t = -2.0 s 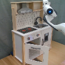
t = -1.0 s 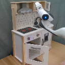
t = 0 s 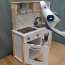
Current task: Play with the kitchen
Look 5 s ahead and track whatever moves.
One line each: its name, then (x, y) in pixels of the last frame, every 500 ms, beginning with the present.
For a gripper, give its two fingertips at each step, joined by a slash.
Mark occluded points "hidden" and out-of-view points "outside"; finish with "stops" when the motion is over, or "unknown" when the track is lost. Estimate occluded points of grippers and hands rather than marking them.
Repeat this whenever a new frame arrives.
gripper: (43, 4)/(45, 10) (46, 5)/(48, 11) (50, 6)/(52, 12) (52, 7)/(54, 13) (55, 7)/(57, 14) (60, 6)/(61, 12) (63, 5)/(63, 12) (62, 6)/(62, 13) (63, 5)/(62, 12) (64, 4)/(63, 11) (63, 8)/(63, 8)

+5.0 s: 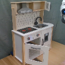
white toy microwave door: (47, 6) (47, 6) (47, 6) (47, 6) (47, 6) (47, 6) (47, 6) (47, 6) (45, 6) (44, 6) (42, 6)
gripper: (63, 8)/(63, 8) (62, 8)/(62, 8) (62, 6)/(62, 6) (59, 6)/(59, 6) (57, 6)/(57, 6) (55, 7)/(55, 7) (53, 7)/(53, 7) (49, 7)/(49, 7) (46, 7)/(46, 7) (43, 8)/(43, 8) (41, 8)/(41, 8)

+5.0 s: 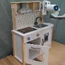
white toy microwave door: (42, 6) (42, 6) (41, 6) (40, 6) (40, 6) stops
gripper: (41, 8)/(41, 8) (40, 8)/(40, 8) (39, 8)/(39, 8) (37, 9)/(37, 9) (37, 8)/(37, 8) (38, 7)/(38, 7) (39, 7)/(39, 7) (40, 7)/(40, 7) (39, 4)/(42, 10) (39, 6)/(42, 11) (38, 8)/(41, 13)

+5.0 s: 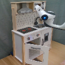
gripper: (38, 8)/(41, 13) (37, 12)/(41, 16) (34, 17)/(39, 20) (33, 23)/(38, 26) (35, 28)/(40, 30) (37, 31)/(42, 32) (39, 34)/(44, 35) (41, 35)/(46, 36) (43, 35)/(48, 36) (44, 34)/(49, 35) (43, 34)/(48, 35)

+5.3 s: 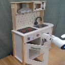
gripper: (43, 33)/(47, 34) (43, 33)/(47, 34) (43, 33)/(47, 35) (43, 33)/(46, 36) (43, 33)/(46, 36) (43, 33)/(46, 36) (43, 34)/(45, 37) (42, 34)/(44, 37) (41, 33)/(43, 37) (40, 33)/(42, 37) (38, 34)/(40, 37)

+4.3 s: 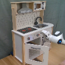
gripper: (41, 33)/(42, 37) (39, 33)/(41, 37) (37, 34)/(39, 38) (36, 34)/(39, 37) (38, 36)/(38, 36) stops

